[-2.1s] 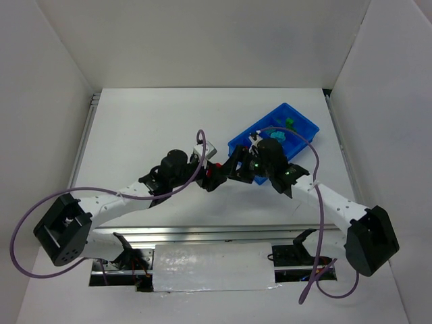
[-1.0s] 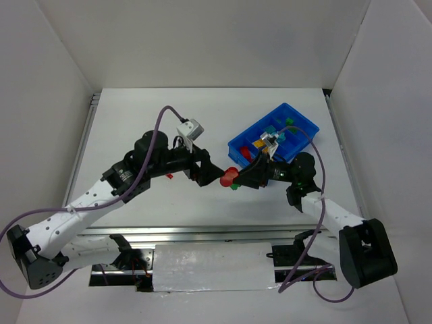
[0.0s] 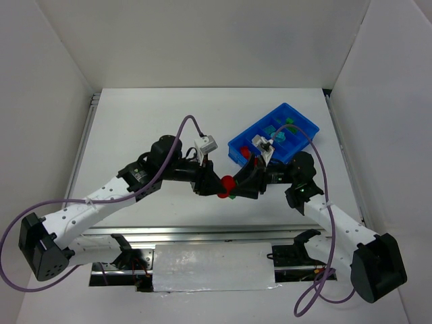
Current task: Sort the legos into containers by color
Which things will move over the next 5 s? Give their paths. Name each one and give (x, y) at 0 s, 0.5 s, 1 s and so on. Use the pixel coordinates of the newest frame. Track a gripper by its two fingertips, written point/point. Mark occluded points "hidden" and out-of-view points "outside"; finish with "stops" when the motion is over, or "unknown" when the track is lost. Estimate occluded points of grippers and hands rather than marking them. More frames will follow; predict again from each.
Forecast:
large rounded red lego: (226, 186) (227, 183) (217, 167) (194, 141) (188, 157) (188, 167) (198, 172) (203, 182) (202, 180) (242, 165) (258, 160)
green lego: (234, 192) (235, 187) (236, 179) (243, 160) (272, 138) (291, 123) hidden (283, 122) stops
robot's left gripper: (222, 183)/(226, 190) (223, 178)/(227, 184) (222, 176)/(227, 183) (186, 138)/(195, 142) (176, 164)/(185, 168) (180, 166)/(188, 170) (197, 169)/(202, 175) (202, 181)/(202, 190) (201, 175)/(203, 190) (154, 158)/(178, 161) (148, 168)/(173, 172)
robot's right gripper: (229, 192)/(227, 183) (230, 193)/(227, 183) (229, 190)/(228, 183) (239, 150)/(244, 152) (287, 123)/(292, 129) (288, 111)/(300, 127) (219, 159)/(224, 151) (208, 188)/(206, 169) (204, 180)/(204, 173) (255, 150)/(263, 153) (260, 151)/(268, 154)

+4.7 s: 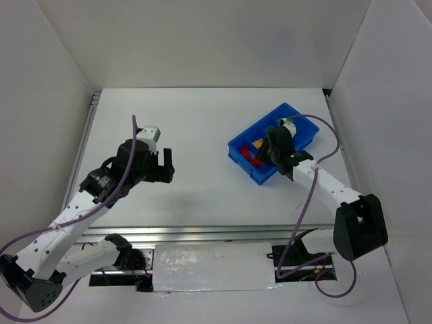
robot's left gripper: (149, 166)/(174, 169) (148, 167)/(173, 171) (146, 167)/(171, 170) (145, 167)/(170, 170) (143, 166)/(168, 169) (111, 168)/(136, 159) (96, 168)/(121, 154) (103, 165)/(128, 154) (106, 164)/(131, 154) (110, 165)/(135, 156) (110, 164)/(135, 156)
robot's right gripper: (258, 153)/(266, 156) (260, 151)/(268, 155) (258, 152)/(266, 155) (257, 154)/(265, 157) (251, 145)/(267, 152) (188, 155)/(204, 151) (165, 173)/(178, 163) (163, 182)/(171, 175) (168, 175)/(169, 174) (194, 165)/(197, 164) (254, 157)/(257, 157)

